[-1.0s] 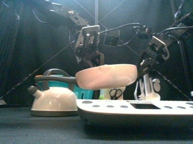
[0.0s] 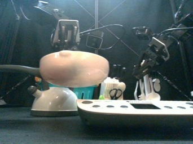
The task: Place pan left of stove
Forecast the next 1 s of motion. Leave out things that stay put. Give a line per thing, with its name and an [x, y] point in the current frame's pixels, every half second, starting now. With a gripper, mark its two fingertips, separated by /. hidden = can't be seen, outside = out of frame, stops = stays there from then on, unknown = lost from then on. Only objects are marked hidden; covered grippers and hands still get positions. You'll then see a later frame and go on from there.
pink frying pan with gray handle: [69, 69] [31, 73] [29, 99]
robot's left gripper: [77, 82]/[78, 77] [48, 86]/[47, 82] [46, 93]/[45, 86]

